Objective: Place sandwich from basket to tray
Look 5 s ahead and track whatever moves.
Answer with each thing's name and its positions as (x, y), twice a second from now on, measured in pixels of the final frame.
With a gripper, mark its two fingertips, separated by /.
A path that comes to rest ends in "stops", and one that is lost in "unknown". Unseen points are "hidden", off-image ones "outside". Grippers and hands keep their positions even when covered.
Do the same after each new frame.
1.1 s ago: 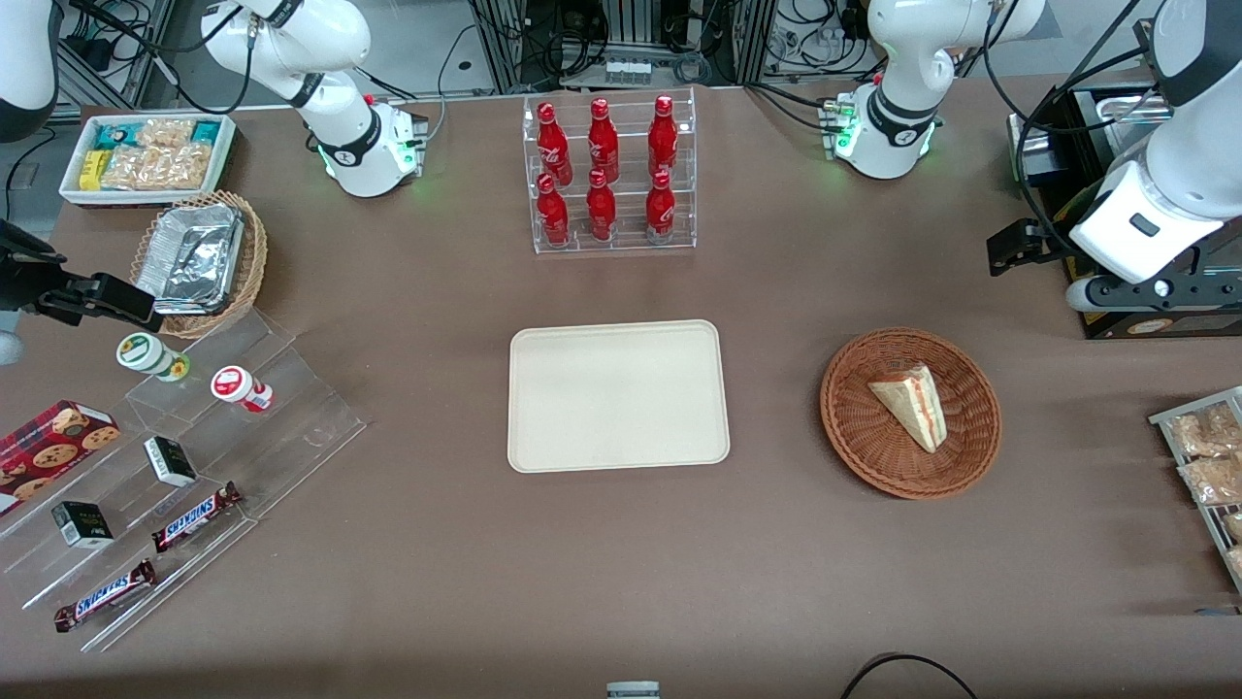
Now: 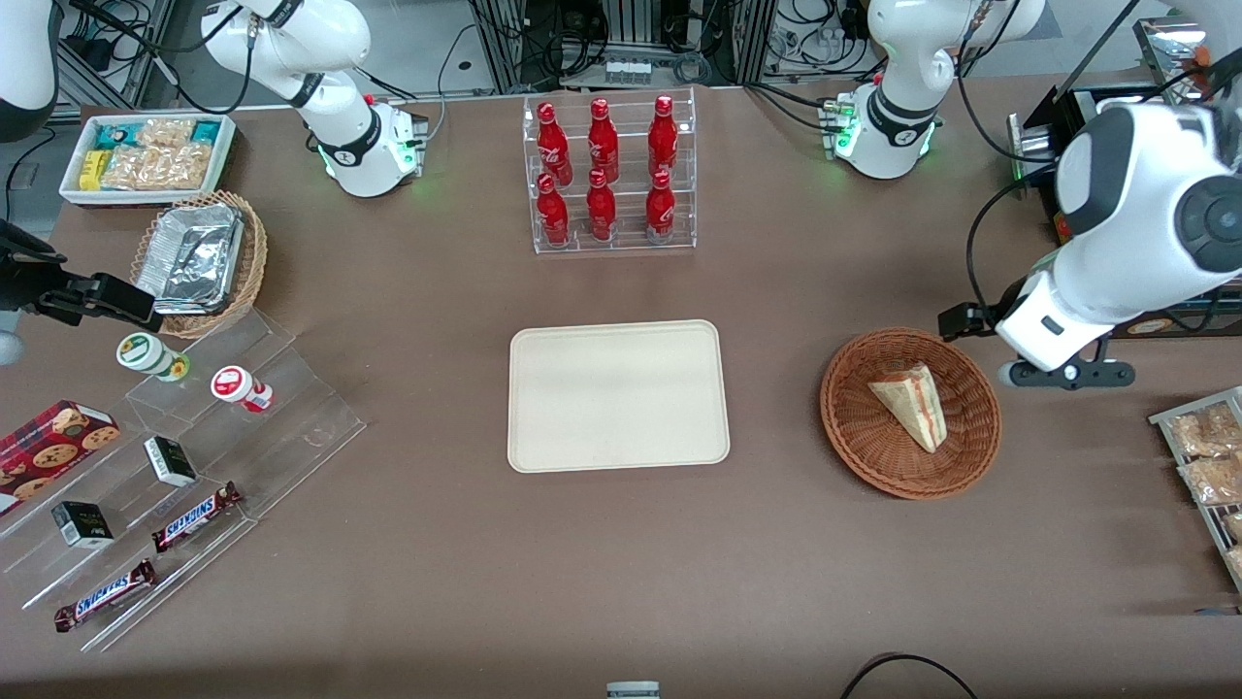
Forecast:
triangular sandwich: (910, 406) (910, 406) (910, 406) (910, 406) (910, 406) (910, 406) (910, 406) (910, 406) (896, 405) (810, 401) (699, 397)
gripper: (947, 337)/(1014, 336) (921, 363)/(982, 363) (912, 369)/(970, 368) (920, 387)/(971, 369) (903, 399)/(944, 369) (893, 401)/(933, 372) (893, 405)/(933, 377) (905, 401)/(920, 390) (901, 390)/(910, 386) (822, 382)/(831, 381) (699, 375)/(708, 375)

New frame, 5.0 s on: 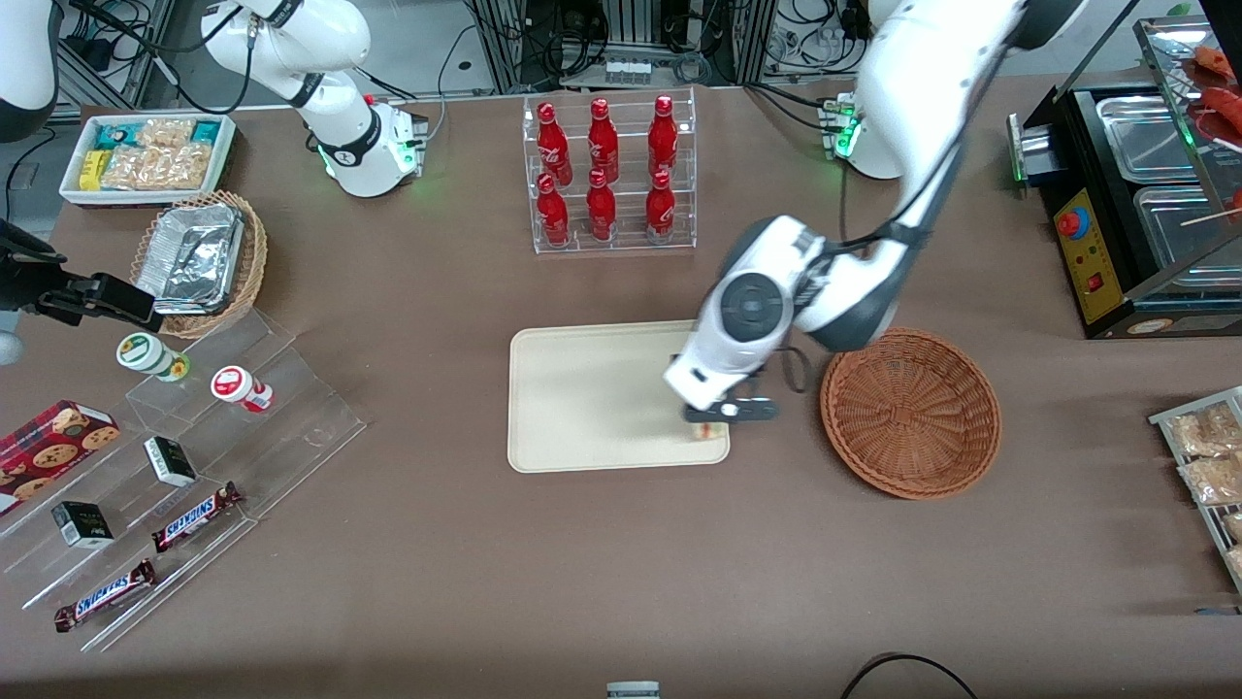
triangular sandwich: (704, 398) (638, 391) (621, 390) stops
gripper: (709, 376)/(718, 375) (634, 370)/(642, 369) (616, 371)/(625, 371) (619, 374)/(628, 373) (612, 378)/(631, 375) (591, 385)/(643, 375) (600, 376)/(657, 368) (679, 381)/(741, 375) (780, 377)/(845, 377) (903, 341)/(972, 348) (957, 300)/(1031, 305)

